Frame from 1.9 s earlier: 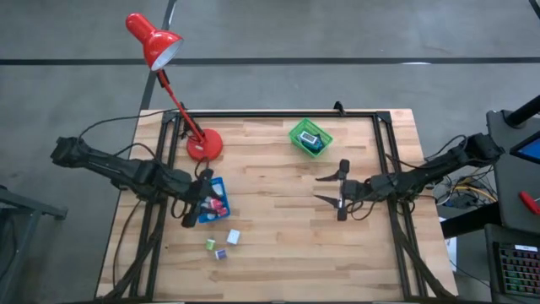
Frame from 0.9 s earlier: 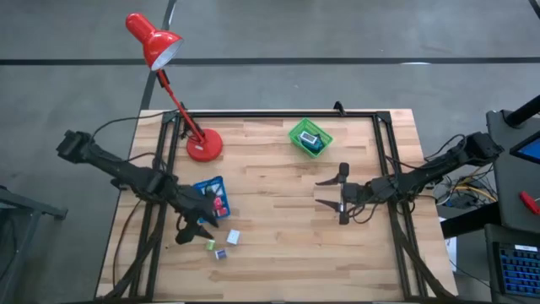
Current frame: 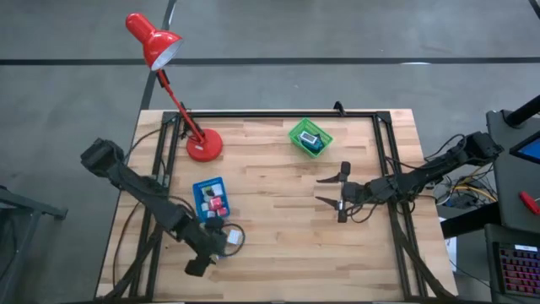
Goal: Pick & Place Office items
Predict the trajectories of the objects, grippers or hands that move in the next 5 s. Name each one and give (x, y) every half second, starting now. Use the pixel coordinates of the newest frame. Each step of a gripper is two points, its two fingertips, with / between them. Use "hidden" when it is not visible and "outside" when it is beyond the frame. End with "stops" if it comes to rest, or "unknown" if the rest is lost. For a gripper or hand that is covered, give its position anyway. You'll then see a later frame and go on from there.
purple and white stamp: (220, 254) hidden hidden hidden hidden hidden hidden hidden (232, 233) (224, 213) (218, 198)
robot's left gripper: (221, 249)/(215, 264) (223, 248)/(219, 264) (223, 248)/(220, 263) (222, 248)/(220, 263) (221, 251)/(221, 258) (220, 254)/(218, 261) (228, 256)/(226, 264) (242, 252)/(239, 260) (234, 231)/(232, 239) (226, 209)/(225, 217) (220, 195)/(220, 203)

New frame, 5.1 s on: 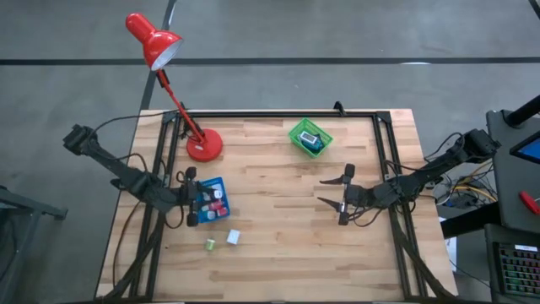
purple and white stamp: (217, 194) (212, 194) (208, 194) (208, 195) (207, 196) (206, 198) hidden (205, 198) stops
robot's left gripper: (218, 192)/(218, 199) (210, 187)/(212, 194) (209, 190)/(210, 196) (206, 191)/(207, 198) (205, 193)/(207, 200) (207, 191)/(210, 203) (212, 202)/(212, 215) (205, 220)/(206, 231) (209, 240)/(212, 250) (207, 255)/(211, 265) (211, 246)/(218, 253)

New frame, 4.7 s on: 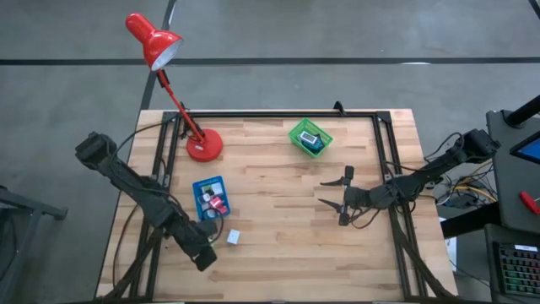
green and white stamp: (210, 244) hidden hidden hidden hidden hidden hidden hidden hidden (223, 245) (236, 247)
robot's left gripper: (208, 251)/(213, 261) (205, 243)/(214, 249) (203, 243)/(214, 251) (208, 242)/(218, 250) (207, 242)/(218, 249) (207, 242)/(218, 249) (208, 243)/(216, 248) (209, 246)/(213, 250) (213, 246)/(217, 251) (221, 248)/(223, 253) (237, 244)/(237, 251)

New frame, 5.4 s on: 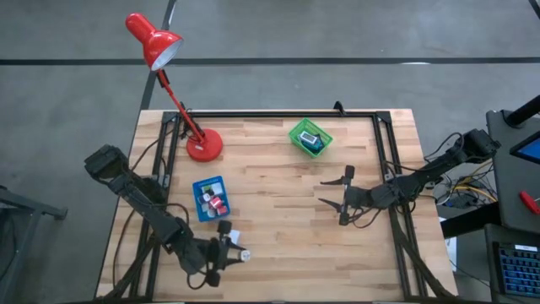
green and white stamp: (245, 255) (247, 256) (242, 242) (238, 222) (243, 194) (236, 189) (230, 184) (226, 180) (221, 176) hidden hidden
robot's left gripper: (246, 252)/(244, 260) (249, 257)/(246, 264) (245, 238)/(243, 246) (240, 224)/(238, 231) (247, 187)/(248, 194) (248, 182)/(248, 189) (236, 180)/(237, 188) (227, 180)/(228, 187) (221, 172)/(222, 179) (216, 176)/(216, 183) (211, 186)/(211, 193)

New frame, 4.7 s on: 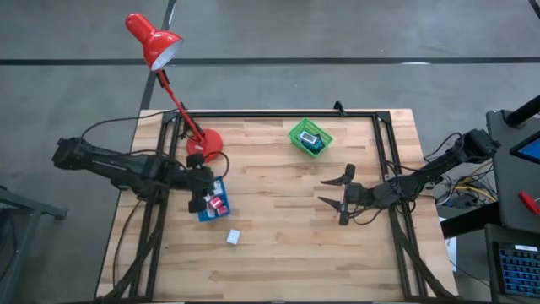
robot's left gripper: (214, 180)/(214, 187) (209, 191)/(209, 198) (207, 198)/(206, 205) (204, 206)/(202, 212) (204, 207)/(203, 213) (205, 205)/(202, 218) (212, 209)/(208, 223) (227, 220)/(221, 235) (233, 224)/(226, 241) (235, 227)/(226, 242) (236, 225)/(226, 237)

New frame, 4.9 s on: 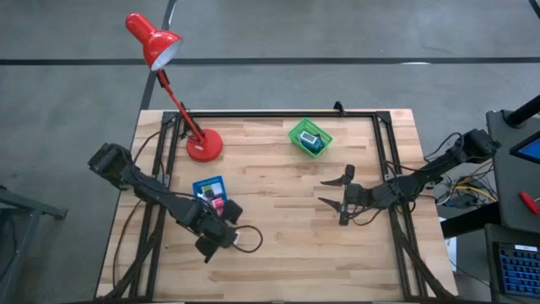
robot's left gripper: (237, 223)/(226, 236) (224, 243)/(223, 243) (220, 238)/(220, 238) (223, 239)/(223, 239) (234, 244)/(234, 244) (241, 247)/(241, 247) (233, 238)/(233, 238) (239, 233)/(232, 242) (243, 226)/(234, 238) stops

